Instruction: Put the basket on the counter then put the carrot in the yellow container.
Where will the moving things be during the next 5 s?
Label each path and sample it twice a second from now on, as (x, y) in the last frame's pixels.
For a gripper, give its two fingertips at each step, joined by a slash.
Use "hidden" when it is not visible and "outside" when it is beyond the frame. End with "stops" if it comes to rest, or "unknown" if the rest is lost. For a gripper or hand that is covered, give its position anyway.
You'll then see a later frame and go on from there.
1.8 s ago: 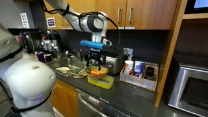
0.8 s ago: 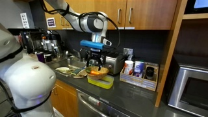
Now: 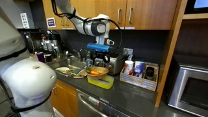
gripper: (105, 67)/(94, 65) (109, 69)/(99, 67) (111, 70)/(101, 68) (113, 71)/(103, 69) (113, 71)/(103, 70) (112, 72)/(102, 70) (110, 72)/(100, 70) (109, 72)/(101, 71) (106, 73)/(104, 73) (105, 72)/(104, 72) (105, 72)/(104, 71)

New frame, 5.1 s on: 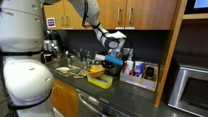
wicker basket: (96, 71) (96, 70) (100, 68) (103, 71) (106, 78) (110, 79) (114, 80) (117, 82) (118, 83) (119, 83) (119, 81)
toy carrot: (92, 70) (93, 69) (96, 67) (99, 69) (100, 76) (104, 78) (108, 80) (112, 82) (113, 83) (114, 83) (115, 81)
gripper: (105, 71)/(104, 71) (105, 71)/(105, 71) (109, 69)/(108, 69) (111, 73)/(110, 73) (115, 80)/(115, 79) (120, 80)/(120, 80) (125, 81)/(125, 81) (128, 83)/(127, 83) (129, 84)/(128, 84) (130, 84)/(129, 84) (130, 83)/(129, 82)

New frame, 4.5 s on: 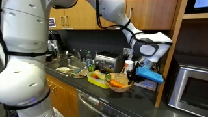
wicker basket: (119, 83) (119, 81) (120, 79) (119, 78) (117, 78) (115, 77) (113, 77) (114, 77) (115, 78) (115, 80) (116, 82)
toy carrot: (114, 83) (115, 81) (116, 79) (115, 77) (114, 76) (112, 75) (111, 74) (112, 74) (113, 75) (112, 77) (114, 80)
gripper: (130, 84)/(129, 84) (130, 83)/(129, 83) (130, 82)/(129, 81) (131, 82)/(130, 82) (127, 83)/(126, 82) (122, 83)/(122, 82) (120, 82)/(119, 81) (120, 81)/(120, 81) (122, 82)/(121, 82) (121, 85)/(121, 85) (124, 88)/(123, 87)

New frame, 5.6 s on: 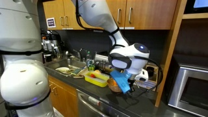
gripper: (124, 90)/(123, 90) (125, 91)/(124, 91) (127, 93)/(124, 89) (130, 94)/(123, 86) (128, 91)/(120, 83) (123, 85)/(114, 78) (121, 83)/(112, 77) (122, 83)/(113, 77) (121, 81)/(112, 76) (107, 70)/(99, 66) (103, 69)/(94, 65)

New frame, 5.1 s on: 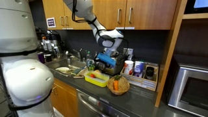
toy carrot: (116, 84) (116, 84) (116, 84) (116, 84) (116, 84) (116, 84) (116, 84) (116, 84) (115, 81) (114, 79) (111, 77)
gripper: (103, 69)/(95, 65) (110, 73)/(100, 69) (115, 79)/(105, 75) (117, 84)/(108, 80) (119, 85)/(109, 81) (121, 86)/(111, 81) (120, 87)/(112, 82) (118, 86)/(114, 84) (119, 86)/(115, 84) (118, 83)/(114, 81) (115, 79)/(110, 78)

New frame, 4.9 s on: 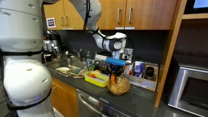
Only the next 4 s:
toy carrot: (113, 77) (107, 75) (101, 73) (99, 74) (96, 74) (97, 76) (98, 78) stops
gripper: (116, 80)/(111, 79) (110, 77)/(105, 76) (103, 76)/(99, 75) (100, 75)/(96, 75) (97, 76)/(93, 76) (96, 76)/(93, 76) (98, 74)/(92, 75) (99, 73)/(92, 74) (99, 70)/(90, 71)

